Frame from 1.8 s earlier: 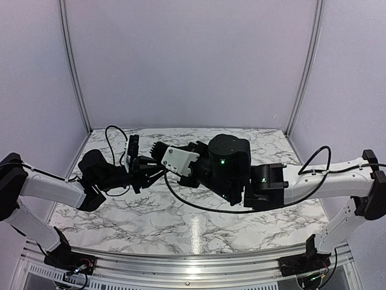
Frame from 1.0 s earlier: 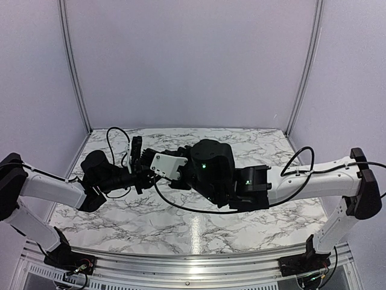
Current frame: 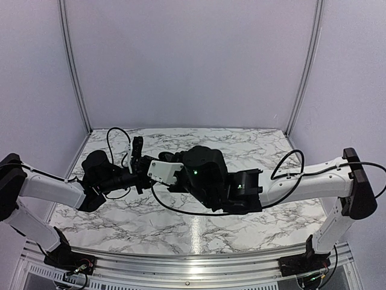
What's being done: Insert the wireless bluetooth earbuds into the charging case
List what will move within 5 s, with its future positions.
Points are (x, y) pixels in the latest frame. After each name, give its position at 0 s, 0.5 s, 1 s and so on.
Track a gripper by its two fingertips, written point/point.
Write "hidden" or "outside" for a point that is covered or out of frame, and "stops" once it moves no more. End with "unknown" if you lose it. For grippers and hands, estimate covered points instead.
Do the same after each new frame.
black round charging case: (167, 160) (167, 160) (167, 163) (167, 166) (167, 165) (168, 165) (168, 164) (169, 168) (169, 169) (170, 170) (173, 172)
robot's left gripper: (168, 166)/(169, 169) (168, 166)/(169, 169) (168, 166)/(169, 170) (168, 172)/(168, 176) (169, 172)/(169, 176) (169, 170)/(169, 175) (170, 170)/(170, 175) (171, 172)/(171, 177) (171, 172)/(171, 177) (171, 173)/(172, 177) (172, 177)/(173, 182)
robot's right gripper: (167, 160)/(168, 156) (164, 163)/(168, 153) (160, 169)/(170, 146) (177, 157)/(187, 130) (170, 171)/(178, 146) (168, 168)/(176, 146) (165, 164)/(174, 144) (160, 165)/(169, 146) (160, 166)/(169, 147) (169, 160)/(176, 143) (167, 154)/(171, 148)

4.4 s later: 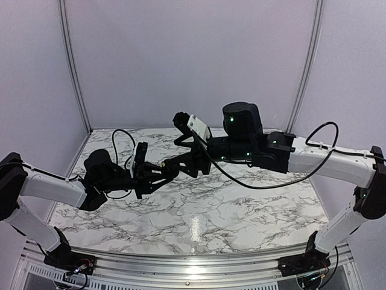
black round charging case: (170, 170) (173, 172) (173, 175) (173, 177) (172, 175) (170, 171) (167, 166) stops
robot's left gripper: (171, 173)/(172, 177) (172, 176)/(174, 180) (172, 180)/(173, 185) (173, 181)/(174, 186) (172, 180)/(173, 184) (169, 174)/(171, 179) (166, 170)/(167, 174) (166, 170)/(167, 174) (167, 169)/(168, 173) (167, 166)/(168, 170) (168, 169)/(169, 174)
robot's right gripper: (168, 163)/(176, 143) (167, 153)/(171, 146) (169, 167)/(171, 162) (167, 171)/(169, 167) (167, 170)/(168, 167) (168, 162)/(168, 162) (168, 161)/(168, 161) (168, 163)/(168, 162) (166, 164)/(168, 159) (166, 167)/(171, 157) (169, 160)/(177, 142)

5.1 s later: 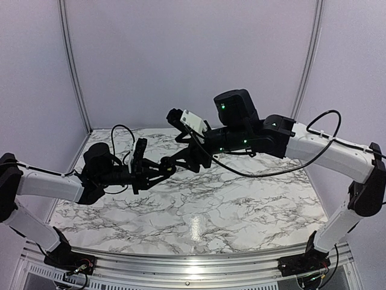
black round charging case: (168, 166) (169, 169) (170, 171) (171, 171) (172, 172) (173, 172) (174, 172) (175, 172) (176, 172) (177, 175) (177, 176)
robot's left gripper: (168, 171)/(169, 175) (169, 174)/(169, 179) (170, 176)/(170, 181) (171, 177)/(171, 182) (172, 178)/(172, 182) (172, 178)/(172, 182) (174, 177)/(174, 182) (175, 176)/(176, 180) (176, 176)/(177, 181) (177, 178)/(177, 183) (177, 179)/(177, 184)
robot's right gripper: (170, 161)/(177, 141) (170, 174)/(177, 150) (170, 177)/(177, 153) (169, 176)/(176, 154) (167, 176)/(175, 156) (167, 175)/(175, 156) (166, 173)/(174, 155) (166, 170)/(174, 154) (163, 166)/(173, 152) (164, 160)/(175, 147) (168, 161)/(178, 147)

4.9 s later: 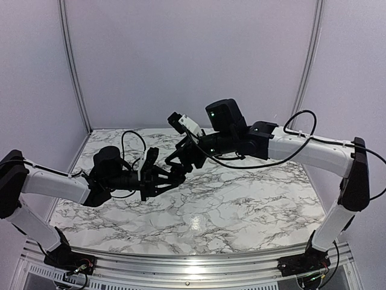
black round charging case: (177, 176) (176, 171) (175, 168) (173, 168) (170, 160) (173, 155) (177, 155) (178, 158) (180, 159) (180, 159) (182, 153)
robot's left gripper: (177, 179)/(177, 184) (175, 174)/(175, 179) (175, 172)/(175, 178) (173, 170)/(173, 175) (171, 166)/(171, 170) (176, 157)/(176, 159) (178, 162)/(177, 163) (179, 164)/(179, 166) (179, 165)/(179, 166) (180, 165)/(180, 166) (174, 156)/(174, 160)
robot's right gripper: (167, 161)/(177, 148) (185, 156)/(188, 144) (180, 170)/(178, 160) (171, 179)/(169, 166) (177, 180)/(178, 161) (188, 175)/(193, 149) (180, 174)/(185, 146) (175, 171)/(179, 147) (174, 171)/(178, 152) (176, 169)/(179, 150) (177, 164)/(181, 148)

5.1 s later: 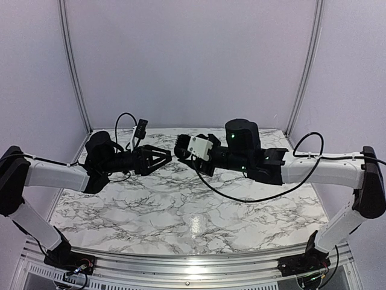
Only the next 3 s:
black round charging case: (183, 152) (192, 148) (191, 159) (191, 163) stops
robot's left gripper: (169, 153)/(170, 158) (132, 137)/(142, 136) (129, 147)/(142, 145) (129, 150)/(144, 148) (126, 141)/(143, 137) (112, 148)/(129, 144) unknown
robot's right gripper: (180, 159)/(185, 143) (191, 156)/(198, 148) (188, 164)/(195, 159) (185, 167)/(198, 158) (197, 128)/(214, 119) (238, 149)/(257, 147) unknown

